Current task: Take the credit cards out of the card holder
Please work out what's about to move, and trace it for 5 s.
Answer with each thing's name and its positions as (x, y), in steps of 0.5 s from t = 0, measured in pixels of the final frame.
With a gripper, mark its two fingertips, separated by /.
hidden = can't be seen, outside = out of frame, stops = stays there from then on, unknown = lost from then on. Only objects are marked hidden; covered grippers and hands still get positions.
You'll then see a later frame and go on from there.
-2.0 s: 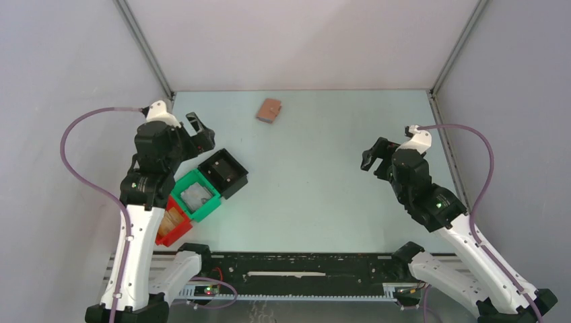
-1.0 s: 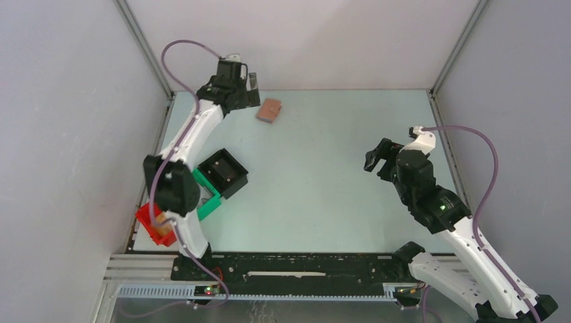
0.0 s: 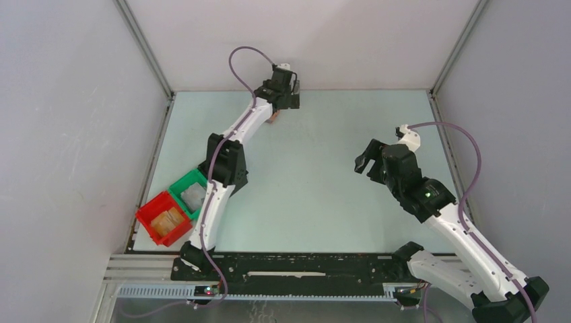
robot's left gripper: (275, 104)/(294, 103) (261, 111)/(281, 116) (267, 107)/(282, 122) (266, 106)/(274, 124) (268, 106)/(270, 117) (270, 111)/(270, 112) (271, 112)/(275, 122) (271, 110)/(276, 119) (268, 109)/(274, 118) (270, 112)/(273, 116) (272, 114)/(272, 114)
robot's right gripper: (359, 159)/(381, 167) (355, 159)/(376, 167) (351, 159)/(372, 166) (349, 159)/(370, 167) (349, 159)/(369, 167) (348, 160)/(368, 167) (347, 160)/(367, 168) stops

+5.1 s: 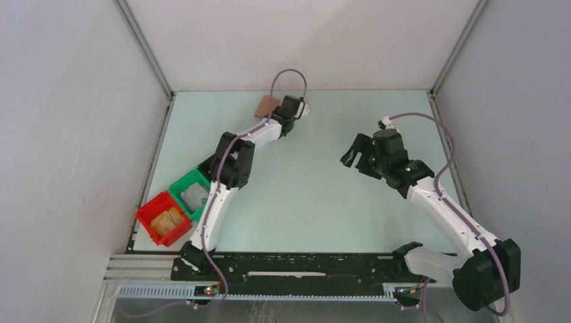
brown card holder: (267, 107) (296, 139) (311, 178) (308, 191) (308, 191) (308, 191) (308, 191) (310, 192) (318, 194) (323, 197) (323, 197)
robot's left gripper: (272, 118)/(272, 118) (297, 142)/(297, 142) (316, 188)/(316, 188) (304, 191)/(328, 202) (274, 174)/(298, 177) (270, 183)/(292, 180) (275, 186)/(296, 183) (280, 187)/(301, 184) (280, 190)/(301, 190) (282, 183)/(304, 185) (281, 183)/(303, 186)
robot's right gripper: (343, 159)/(362, 167) (358, 158)/(377, 166) (382, 174)/(401, 183) (383, 180)/(401, 189) (324, 188)/(340, 188) (305, 186)/(317, 185) (313, 187)/(313, 187) (318, 186)/(318, 186) (339, 198)/(346, 200) (342, 188)/(350, 191) (328, 192)/(339, 197)

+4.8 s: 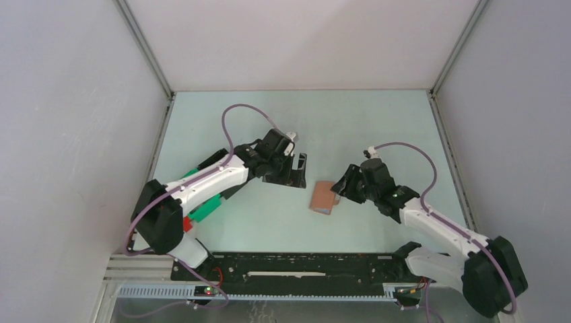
robot's left gripper: (283, 182)/(305, 186) (273, 181)/(296, 184) (252, 169)/(276, 170) (253, 177)/(277, 177) (277, 183)/(299, 186) (278, 182)/(300, 184) (275, 180)/(298, 182) (273, 178)/(296, 180) (276, 181)/(298, 184) (278, 183)/(300, 185) (282, 187)/(304, 189)
robot's right gripper: (332, 189)/(341, 192) (322, 193)/(332, 198) (292, 182)/(302, 185) (293, 180)/(304, 184) (334, 185)/(350, 191) (340, 195)/(348, 198) (338, 191)/(338, 191) (329, 187)/(329, 187) (352, 204)/(352, 204) (355, 203)/(365, 207) (338, 183)/(347, 185)

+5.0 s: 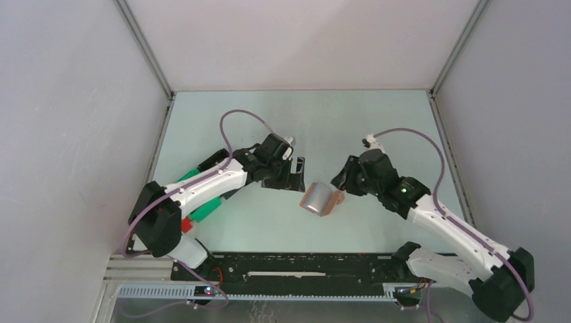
brown card holder: (321, 199) (323, 203) (325, 204) (326, 204) (327, 204) (333, 208) (328, 204) (325, 203) (324, 203) (323, 204) (321, 208)
robot's left gripper: (282, 187)/(304, 189) (280, 188)/(301, 188) (298, 198)/(318, 198) (308, 200)/(327, 199) (325, 197)/(341, 193) (333, 205)/(349, 201) (316, 191)/(332, 186) (309, 199)/(325, 195) (306, 208)/(321, 204) (296, 215)/(313, 211) (285, 199)/(302, 195)
robot's right gripper: (333, 181)/(341, 184) (325, 202)/(330, 204) (343, 212)/(347, 214) (344, 213)/(348, 215) (343, 213)/(348, 215) (350, 212)/(354, 214) (344, 205)/(349, 208) (339, 205)/(343, 209) (333, 201)/(337, 203) (317, 201)/(321, 203) (304, 204)/(310, 206)

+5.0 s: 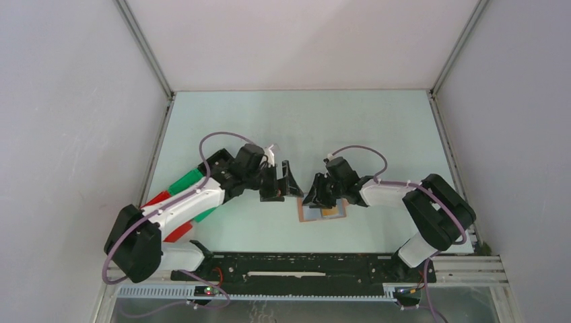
robot's left gripper: (285, 199)/(302, 194) (296, 186)/(311, 181) (322, 184)/(338, 178) (325, 195)/(338, 188) (313, 206)/(322, 201) (313, 205)/(324, 200) (312, 205)/(320, 203) (312, 205)/(321, 203) (313, 205)/(321, 203) (313, 205)/(319, 202) (312, 204)/(315, 203)
robot's right gripper: (303, 203)/(310, 206) (311, 193)/(318, 196) (342, 184)/(346, 187) (342, 194)/(344, 195) (336, 198)/(337, 198) (334, 200)/(335, 200) (333, 201)/(334, 201) (333, 200)/(334, 201) (331, 202)/(333, 203) (326, 201)/(327, 201) (325, 201)/(326, 201)

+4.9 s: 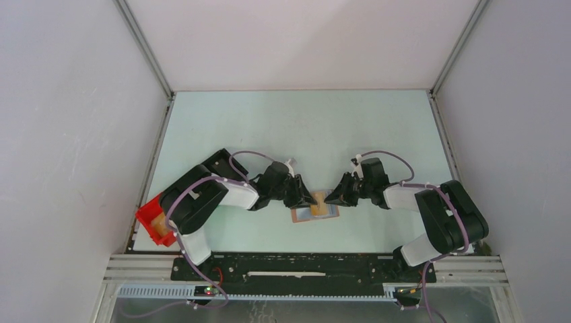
orange credit card: (319, 204) (318, 203) (310, 205) (303, 206) (297, 200) (263, 186) (213, 198) (171, 219) stops
robot's left gripper: (312, 204)/(316, 203) (312, 204)/(312, 204) (305, 205)/(305, 205) (298, 205)/(298, 205) (293, 202)/(293, 202) (258, 187)/(258, 187) (211, 195)/(211, 195) (173, 201)/(173, 201) (156, 201)/(156, 201) (152, 205)/(152, 205) (159, 205)/(159, 205)

